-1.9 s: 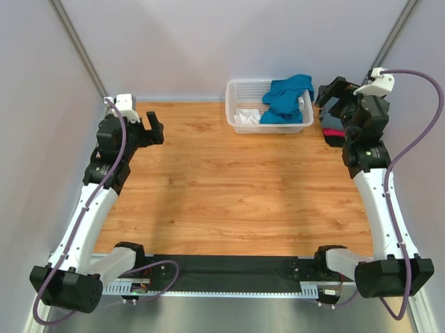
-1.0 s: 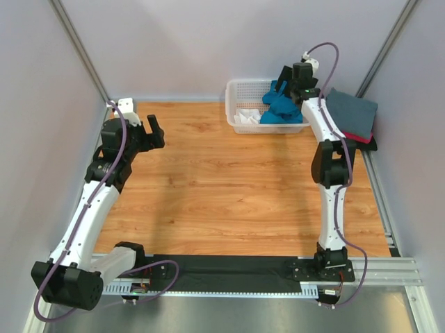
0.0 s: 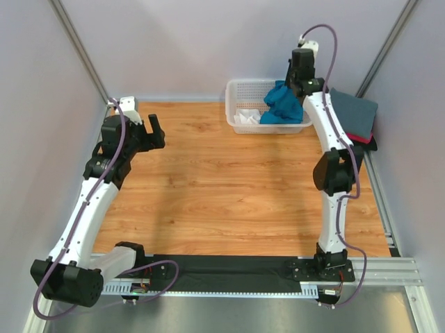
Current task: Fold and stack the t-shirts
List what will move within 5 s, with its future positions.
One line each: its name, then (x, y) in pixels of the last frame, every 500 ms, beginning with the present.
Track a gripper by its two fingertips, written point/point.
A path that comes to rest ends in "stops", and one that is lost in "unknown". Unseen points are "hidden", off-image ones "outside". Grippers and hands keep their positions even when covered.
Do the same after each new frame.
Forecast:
teal t-shirt: (284, 104) (268, 144) (258, 172) (253, 190) (249, 205) (249, 205) (251, 204) (254, 201) (254, 201) (252, 200) (212, 171)
robot's left gripper: (140, 135)/(164, 133) (130, 128)/(156, 129) (134, 129)/(160, 130) (155, 133)/(178, 136) (203, 163)/(222, 167) (215, 185)/(235, 190) (214, 204)/(233, 210) (226, 215)/(245, 224) (231, 212)/(247, 218) (230, 207)/(230, 207) (171, 141)/(171, 141)
robot's right gripper: (294, 79)/(294, 79) (284, 48)/(284, 48) (243, 164)/(243, 164) (238, 177)/(259, 175) (281, 188)/(303, 194) (282, 195)/(295, 201) (286, 191)/(286, 191) (298, 171)/(298, 171) (300, 171)/(300, 171) (302, 172)/(302, 172) (308, 149)/(308, 149)

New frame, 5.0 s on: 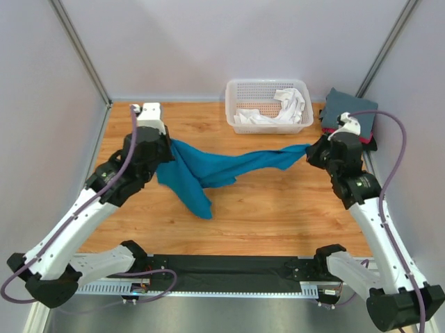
teal t-shirt: (212, 171) (227, 164) (217, 202) (216, 201) (217, 202) (218, 202) (218, 202) (220, 202) (235, 195) (246, 196) (248, 197)
robot's left gripper: (171, 141)/(171, 141) (158, 162)/(158, 162) (173, 211)/(197, 212) (169, 181)/(191, 174) (178, 177)/(198, 170) (157, 206)/(176, 194) (147, 221)/(165, 206) (142, 223)/(160, 207) (141, 219)/(160, 204) (144, 212)/(161, 197) (152, 201)/(166, 189)
robot's right gripper: (308, 149)/(308, 149) (318, 152)/(318, 152) (303, 204)/(303, 204) (301, 201)/(301, 201) (308, 190)/(328, 205) (252, 170)/(271, 170) (229, 172)/(244, 168) (245, 170)/(245, 170) (281, 164)/(281, 164) (304, 184)/(304, 184) (305, 183)/(305, 183)

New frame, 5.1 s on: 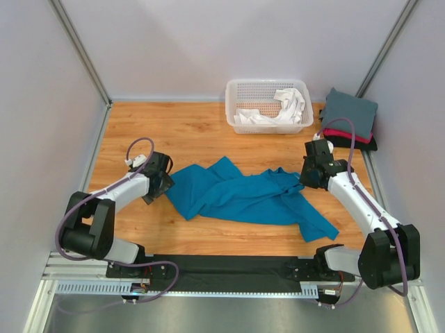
teal t-shirt: (248, 197) (248, 198) (242, 201) (236, 203) (233, 205) (233, 205) (244, 176) (238, 149) (219, 163) (212, 179) (212, 180)
robot's left gripper: (153, 198)/(167, 187) (163, 185)/(163, 185) (152, 208)/(152, 208) (147, 222)/(147, 222) (147, 222)/(147, 222) (146, 222)/(146, 222) (139, 200)/(139, 200) (129, 132)/(129, 132) (137, 157)/(150, 153) (144, 174)/(161, 167) (183, 177)/(199, 175)
robot's right gripper: (305, 183)/(305, 183) (307, 192)/(307, 192) (297, 200)/(307, 205) (239, 158)/(253, 157) (204, 173)/(215, 168) (206, 173)/(208, 172) (226, 139)/(226, 139) (238, 91)/(238, 91) (190, 168)/(190, 168) (211, 188)/(229, 180) (241, 161)/(259, 163)

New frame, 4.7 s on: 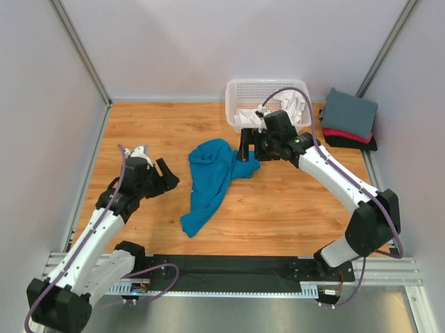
teal t-shirt: (212, 180) (212, 180) (212, 180) (209, 179) (203, 177) (230, 149) (229, 173) (225, 199) stops
robot's left gripper: (163, 186)/(179, 179) (203, 161)/(217, 161) (224, 163)/(227, 164) (185, 149)/(185, 149) (127, 165)/(127, 165) (85, 135)/(85, 135) (114, 183)/(114, 183) (121, 193)/(140, 177) (198, 199)/(217, 203) (215, 222)/(232, 231) (221, 232)/(233, 238)
robot's right gripper: (237, 158)/(258, 157) (254, 161)/(270, 165) (255, 160)/(270, 165) (250, 161)/(259, 164) (265, 149)/(265, 149) (311, 111)/(311, 111) (294, 161)/(294, 161) (282, 166)/(282, 166) stops

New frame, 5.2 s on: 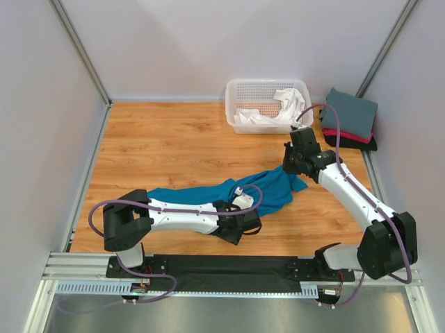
teal t-shirt: (225, 200) (225, 200) (223, 200) (221, 200) (221, 201) (222, 202) (222, 201) (225, 184) (229, 148) (213, 131) (218, 125)
robot's left gripper: (222, 232)/(233, 238) (220, 234)/(227, 237) (222, 232)/(222, 232) (187, 222)/(187, 222) (159, 211)/(159, 211) (157, 206)/(157, 206) (154, 202)/(154, 202) (151, 198)/(151, 198) (114, 127)/(114, 127) (80, 104)/(80, 104) (99, 93)/(99, 93)
robot's right gripper: (284, 168)/(284, 168) (285, 171)/(285, 171) (283, 181)/(283, 181) (273, 206)/(285, 210) (297, 184)/(318, 197) (290, 182)/(302, 191) (286, 187)/(299, 195) (286, 179)/(286, 179) (321, 98)/(321, 98) (335, 66)/(335, 66) (330, 71)/(330, 71)

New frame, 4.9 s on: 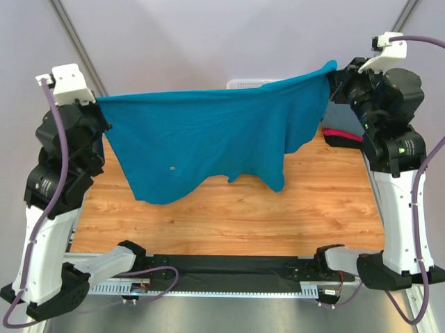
teal t-shirt: (215, 132) (226, 107) (234, 98) (234, 160) (231, 193) (230, 201) stops
robot's left gripper: (91, 100)/(91, 100) (117, 60)/(117, 60) (100, 82)/(100, 82) (126, 155)/(126, 155) (133, 188)/(140, 188) (113, 192)/(140, 183) (107, 186)/(124, 168) (124, 194)/(135, 180) (126, 186)/(133, 177) (124, 190)/(130, 181) (127, 188)/(131, 184)
robot's right gripper: (332, 72)/(332, 72) (325, 45)/(325, 45) (351, 67)/(351, 67) (330, 164)/(330, 164) (311, 202)/(312, 202) (297, 196)/(317, 201) (281, 159)/(298, 167) (274, 156)/(290, 164) (272, 149)/(287, 157) (270, 149)/(285, 157) (269, 148)/(284, 156)

